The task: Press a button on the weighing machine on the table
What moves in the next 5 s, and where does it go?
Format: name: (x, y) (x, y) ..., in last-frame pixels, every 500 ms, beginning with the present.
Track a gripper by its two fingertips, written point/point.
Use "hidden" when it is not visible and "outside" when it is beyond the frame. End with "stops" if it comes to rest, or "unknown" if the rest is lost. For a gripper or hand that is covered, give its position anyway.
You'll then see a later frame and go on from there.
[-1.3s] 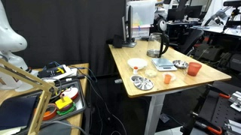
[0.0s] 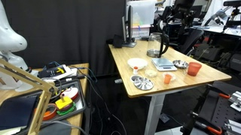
gripper: (179, 34)/(164, 32) (188, 44)/(175, 44) (183, 49)/(179, 49) (179, 46)/(179, 46) (177, 41)/(177, 41) (180, 48)/(180, 48) (180, 55)/(180, 55) (180, 54)/(180, 54) (179, 59)/(179, 59) (175, 63)/(175, 63) (175, 63)/(175, 63)

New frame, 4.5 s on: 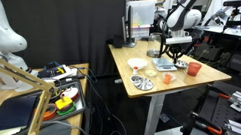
gripper: (175, 63)/(175, 63) (175, 63)/(175, 63) (177, 63)/(177, 63) (175, 65)/(175, 65) (173, 66)/(173, 66) (173, 67)/(173, 67) (173, 67)/(173, 67) (173, 67)/(173, 67) (173, 67)/(173, 67) (174, 67)/(174, 67) (179, 65)/(179, 65)

